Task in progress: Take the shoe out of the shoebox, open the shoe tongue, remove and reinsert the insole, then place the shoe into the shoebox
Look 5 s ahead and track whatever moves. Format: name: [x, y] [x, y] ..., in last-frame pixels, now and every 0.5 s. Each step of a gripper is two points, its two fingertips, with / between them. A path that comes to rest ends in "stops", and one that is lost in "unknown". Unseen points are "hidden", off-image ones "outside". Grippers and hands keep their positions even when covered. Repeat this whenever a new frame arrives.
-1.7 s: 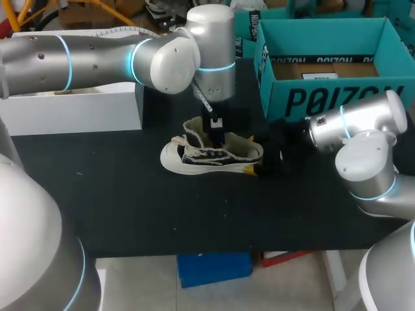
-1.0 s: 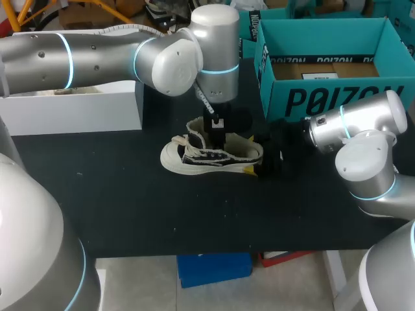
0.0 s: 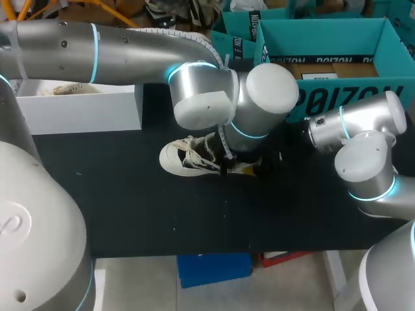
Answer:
robot's left gripper: [214, 162]/[213, 171] [211, 162]/[211, 166] [211, 153]/[211, 160] [212, 158]/[212, 159] [213, 157]/[213, 157] [215, 159]/[215, 159] [222, 156]/[222, 157] [223, 152]/[223, 152] [223, 149]/[223, 149] [223, 147]/[223, 147] [223, 143]/[223, 144]

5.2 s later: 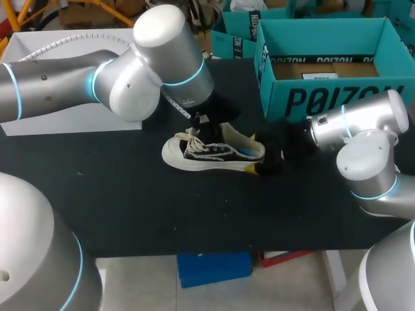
blue insole: [216, 154] [217, 153] [219, 152] [221, 152] [223, 151] [224, 151] [224, 151] [224, 151] [224, 150] [226, 148] [233, 140]
robot's left gripper: [223, 143]/[223, 143] [222, 143]/[222, 143] [219, 143]/[219, 143] [224, 146]/[224, 146] [237, 137]/[236, 146] [247, 143]/[246, 152] [250, 148]/[248, 157] [252, 147]/[250, 156] [253, 150]/[253, 152] [252, 148]/[251, 150] [250, 135]/[250, 137]

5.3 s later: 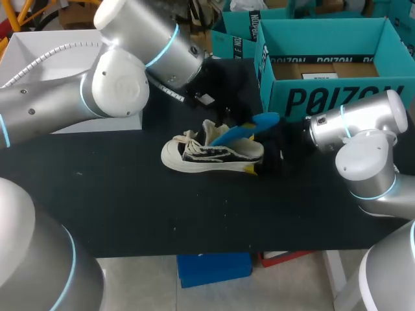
blue insole: [240, 133] [243, 129] [245, 124] [246, 120] [244, 114] [243, 107] [243, 100] stops
robot's left gripper: [256, 125]/[256, 127] [266, 109]/[266, 111] [256, 99]/[256, 101] [246, 101]/[246, 102] [245, 95]/[244, 97] [231, 82]/[230, 84] [230, 70]/[230, 71] stops
robot's right gripper: [243, 169]/[244, 148] [243, 169]/[244, 148] [243, 169]/[244, 148] [243, 169]/[244, 148] [243, 169]/[244, 148] [243, 169]/[244, 148] [243, 169]/[244, 148] [243, 169]/[244, 148] [243, 170]/[244, 148] [248, 170]/[247, 145] [255, 161]/[254, 137]

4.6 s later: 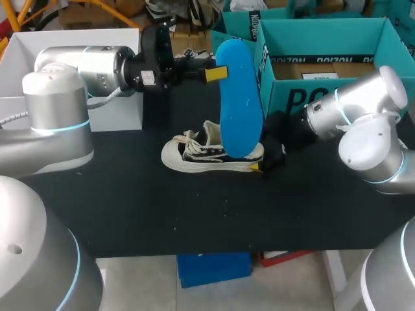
robot's right gripper: [249, 169]/[248, 144] [256, 159]/[255, 135] [255, 153]/[253, 128] [250, 149]/[247, 125] [247, 148]/[244, 124] [246, 147]/[242, 123] [250, 147]/[248, 122] [254, 152]/[253, 127] [257, 156]/[256, 131] [258, 159]/[258, 134] [258, 161]/[258, 137]

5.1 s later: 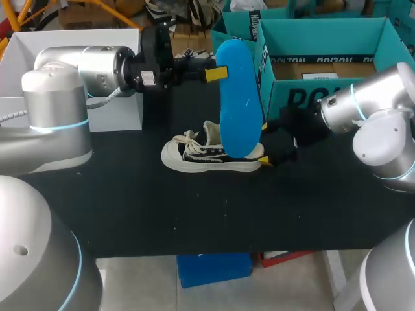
black and white sneaker: [212, 152] [212, 152] [212, 152] [212, 152] [212, 151] [212, 151] [212, 151] [214, 147] [219, 140] [228, 124] [224, 123]
robot's right gripper: [258, 161]/[258, 136] [261, 153]/[258, 128] [252, 144]/[246, 120] [240, 141]/[233, 118] [226, 146]/[220, 124] [223, 150]/[217, 129] [221, 143]/[219, 137] [220, 140]/[220, 140] [224, 128]/[224, 128] [236, 112]/[236, 112] [234, 114]/[234, 114]

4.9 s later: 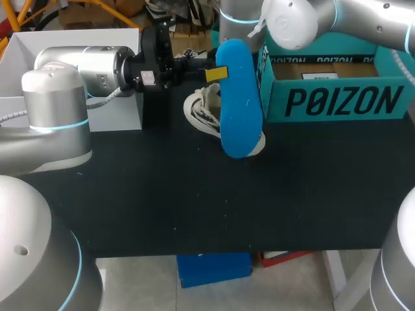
black and white sneaker: [224, 121] [224, 128] [221, 140] [224, 147] [225, 149] stops
robot's right gripper: [233, 112]/[234, 112] [235, 124]/[236, 124] [231, 138]/[232, 138] [235, 146]/[236, 146] [234, 151]/[241, 151] [228, 140]/[257, 139] [240, 126]/[268, 129] [245, 112]/[267, 122] [249, 109]/[269, 121] [248, 108]/[269, 120] [251, 99]/[268, 115]

